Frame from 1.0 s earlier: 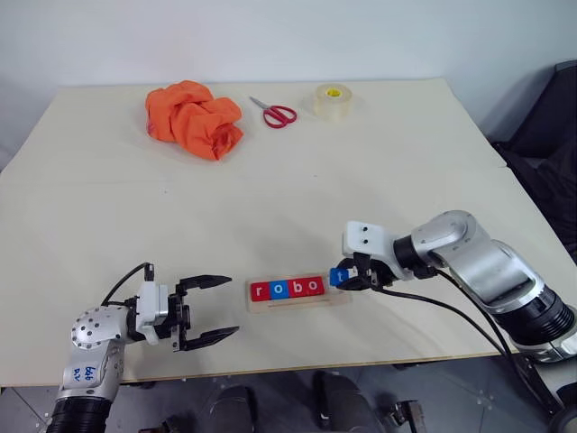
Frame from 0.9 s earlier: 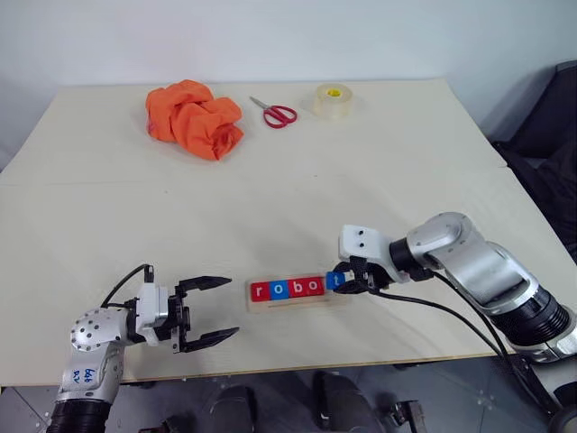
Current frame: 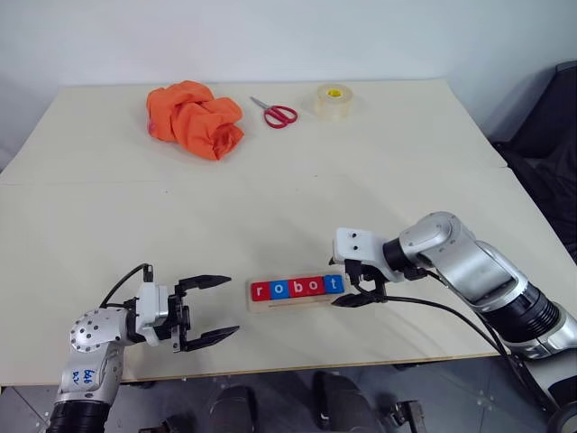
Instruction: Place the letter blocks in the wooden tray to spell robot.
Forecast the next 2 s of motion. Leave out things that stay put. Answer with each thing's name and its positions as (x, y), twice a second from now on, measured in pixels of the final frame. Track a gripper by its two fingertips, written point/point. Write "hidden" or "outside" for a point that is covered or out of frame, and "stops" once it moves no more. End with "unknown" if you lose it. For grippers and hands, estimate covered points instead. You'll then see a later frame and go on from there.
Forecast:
left gripper: (232, 279)/(240, 326) (232, 274)/(240, 322) (232, 270)/(241, 317) (221, 260)/(234, 304) (192, 247)/(207, 290)
right gripper: (328, 264)/(331, 304) (331, 267)/(332, 290) (336, 271)/(335, 275) (349, 255)/(349, 267) (393, 234)/(395, 273)

